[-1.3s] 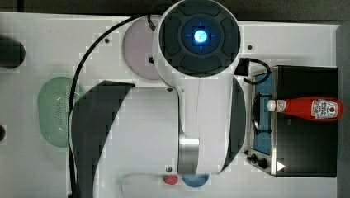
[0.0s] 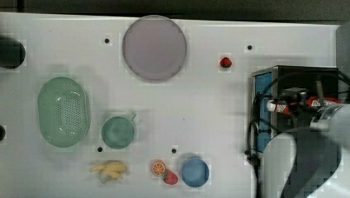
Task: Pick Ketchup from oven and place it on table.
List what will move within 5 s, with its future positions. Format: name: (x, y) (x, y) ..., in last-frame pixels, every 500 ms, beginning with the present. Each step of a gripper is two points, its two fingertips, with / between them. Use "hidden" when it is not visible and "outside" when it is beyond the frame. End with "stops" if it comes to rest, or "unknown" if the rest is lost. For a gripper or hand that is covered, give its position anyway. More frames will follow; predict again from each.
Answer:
red ketchup bottle: (308, 108) (308, 108) (306, 109) (304, 109) (305, 106) (309, 105) hidden hidden hidden hidden (178, 135)
gripper: (290, 140)/(282, 105) (321, 143)/(320, 110) (329, 126)/(331, 96) (316, 125)/(318, 98) (316, 119)/(319, 99) (315, 122)/(317, 102) (328, 110)/(327, 84) (243, 90)/(230, 63) (170, 101)/(155, 82) (186, 114)/(175, 98) (190, 126)/(180, 111)

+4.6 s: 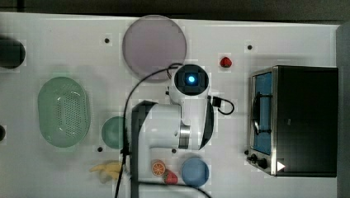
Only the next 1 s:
gripper: (188, 116)/(177, 101) (190, 127)/(180, 111) (191, 119)/(179, 100)

